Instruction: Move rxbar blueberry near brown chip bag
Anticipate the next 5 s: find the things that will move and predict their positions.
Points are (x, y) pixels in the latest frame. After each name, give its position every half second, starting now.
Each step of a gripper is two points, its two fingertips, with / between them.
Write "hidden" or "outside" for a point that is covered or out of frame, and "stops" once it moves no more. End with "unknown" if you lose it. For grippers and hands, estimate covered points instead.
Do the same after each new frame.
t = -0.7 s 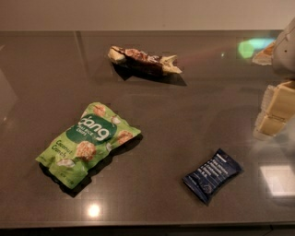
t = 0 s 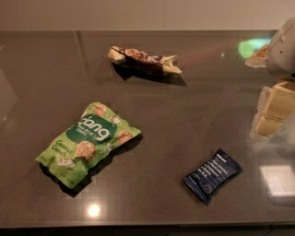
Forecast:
blue RXBAR snack bar: (212, 176) (212, 176) (212, 176) (212, 176) (212, 176) (212, 176) (212, 178) (209, 174) (207, 159) (207, 139) (201, 112)
robot gripper: (246, 64)/(256, 138) (226, 80)/(251, 155) (212, 97)/(250, 174) (204, 114)/(252, 191) (201, 121)/(253, 196) (200, 133)/(246, 197) (205, 149)/(238, 192) (209, 157)/(227, 181) (209, 144)/(222, 163) (212, 127)/(220, 142) (210, 104)/(213, 115)

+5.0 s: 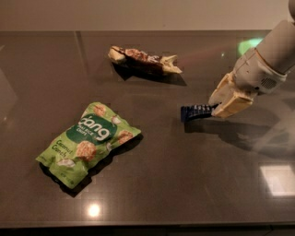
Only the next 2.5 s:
blue RXBAR snack bar: (201, 112) (195, 96) (189, 88) (184, 86) (180, 86) (179, 86)
robot gripper: (210, 104)/(213, 115) (204, 90)/(205, 99) (196, 83)/(197, 89) (190, 80)/(191, 85) (187, 82)/(189, 86) (186, 83)/(188, 87)

